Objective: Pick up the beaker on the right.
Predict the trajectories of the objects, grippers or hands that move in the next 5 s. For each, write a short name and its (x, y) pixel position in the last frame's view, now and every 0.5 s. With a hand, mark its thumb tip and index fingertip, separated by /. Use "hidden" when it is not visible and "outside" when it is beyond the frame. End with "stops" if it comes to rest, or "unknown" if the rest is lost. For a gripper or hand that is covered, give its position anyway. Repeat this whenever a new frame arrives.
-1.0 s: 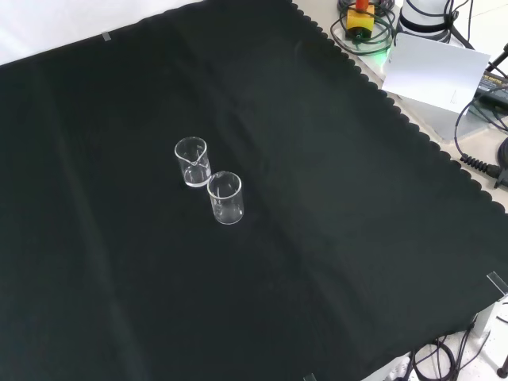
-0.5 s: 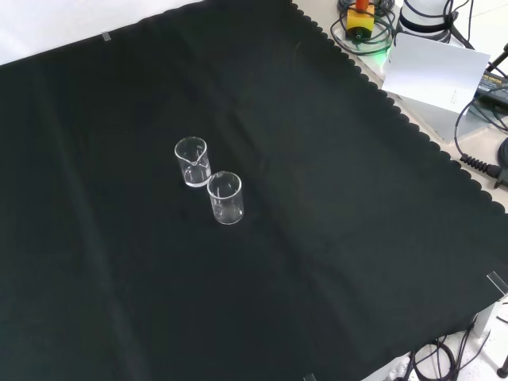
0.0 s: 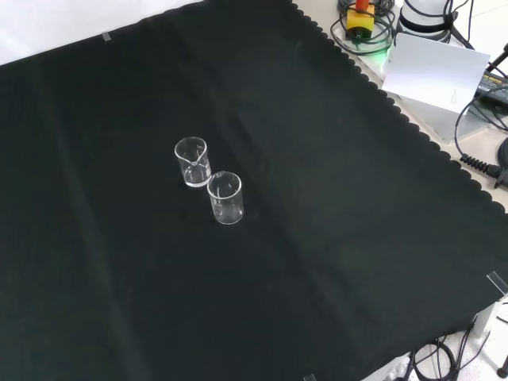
white five-fingered robot hand: outside outside outside (226, 46)/(167, 30) (221, 63)/(159, 49) (215, 85)/(152, 75) (209, 107)/(146, 102) (211, 120)/(148, 119) (214, 130)/(152, 133) (214, 138)/(152, 143) (214, 144)/(152, 148)

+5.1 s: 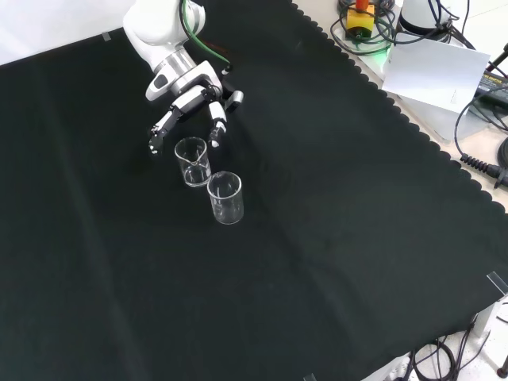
clear glass beaker: (193, 162) (193, 162) (193, 162) (193, 162) (193, 162) (193, 162) (193, 162) (192, 163) (191, 163) (193, 159) (191, 148)
white five-fingered robot hand: (214, 145)/(152, 148) (215, 150)/(153, 153) (215, 154)/(155, 157) (214, 155)/(155, 159) (214, 158)/(158, 163) (214, 158)/(157, 163) (215, 161)/(158, 165) (213, 163)/(156, 165) (211, 165)/(162, 171) (215, 162)/(173, 169) (215, 152)/(173, 157)

